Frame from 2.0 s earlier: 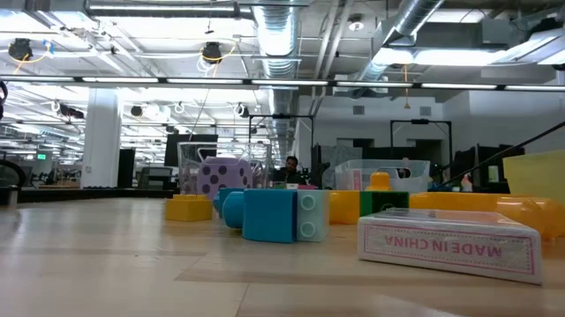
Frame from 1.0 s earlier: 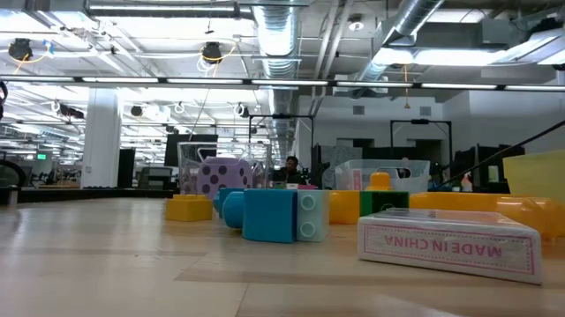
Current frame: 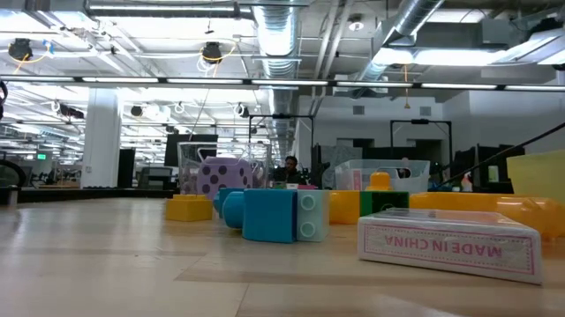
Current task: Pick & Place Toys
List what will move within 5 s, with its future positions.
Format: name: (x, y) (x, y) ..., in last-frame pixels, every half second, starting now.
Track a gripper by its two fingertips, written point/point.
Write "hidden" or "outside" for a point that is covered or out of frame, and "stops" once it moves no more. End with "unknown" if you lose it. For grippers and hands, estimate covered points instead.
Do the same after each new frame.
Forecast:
robot's right gripper: outside outside outside (545, 35)/(545, 36) outside (458, 1)/(458, 1) outside (399, 5)/(402, 13) outside/(389, 6) outside/(380, 19) (381, 58)/(365, 75)

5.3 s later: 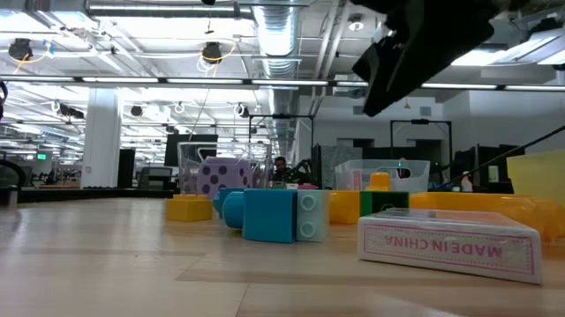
dark green toy brick: (384, 210) (384, 210) (384, 210) (384, 210) (384, 210) (391, 210) (396, 209) (397, 205) (405, 181) (455, 139) (509, 118)
white and pink card box: (449, 244) (449, 244) (449, 244) (449, 244) (449, 244) (451, 244) (452, 245) (445, 243) (437, 240) stops
robot's right gripper: (389, 98)/(368, 112) (396, 146)/(370, 154) (400, 183)/(373, 186) (391, 180)/(365, 182) (390, 179)/(364, 182) (394, 201)/(369, 203) (394, 201)/(371, 204) (392, 203)/(378, 204) (383, 178)/(373, 181) (438, 126)/(427, 131) (536, 100)/(520, 109)

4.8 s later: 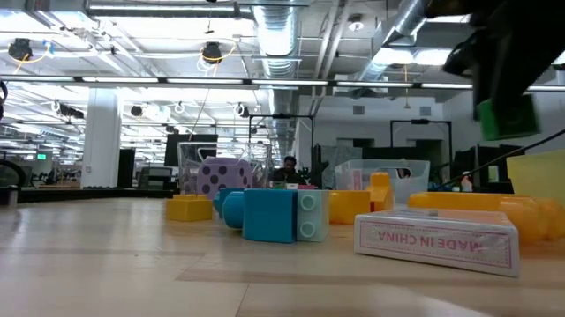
robot's right gripper: (493, 112)/(480, 119) outside outside outside outside outside outside outside outside outside outside

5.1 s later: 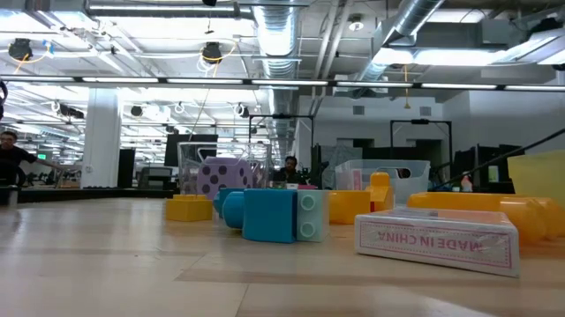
robot's right gripper: outside outside (508, 34)/(502, 53) (452, 58)/(458, 70) (399, 76)/(415, 88) (352, 83)/(372, 103) (344, 137)/(364, 148) (332, 147)/(356, 155) (332, 149)/(355, 156) (332, 149)/(355, 156) (313, 133)/(334, 147)

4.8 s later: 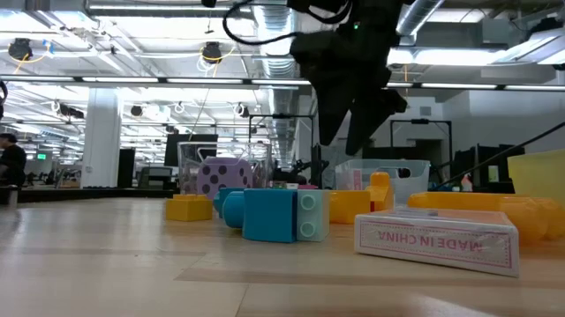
robot's left gripper: outside outside outside outside outside (257, 2)/outside (258, 48)/outside (255, 138)/(251, 81) (246, 172)/(248, 133) (240, 181)/(241, 140) (247, 191)/(253, 156)
robot's right gripper: (327, 144)/(350, 154) (290, 108)/(301, 128) (283, 104)/(273, 108) (340, 139)/(334, 143) (389, 92)/(385, 101) outside/(346, 13) outside/(345, 18) stops

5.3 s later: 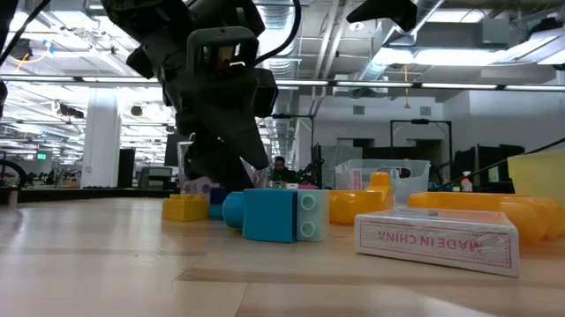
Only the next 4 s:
lime green toy block: hidden hidden hidden hidden hidden hidden (252, 201) (247, 205) (242, 208)
robot's left gripper: (251, 196)/(263, 167) (258, 194)/(268, 175) (267, 177)/(273, 170) (269, 188)/(275, 185) (259, 199)/(265, 198) (260, 200)/(262, 199) (253, 204)/(253, 204) (260, 175)/(263, 173) (264, 171)/(272, 160)

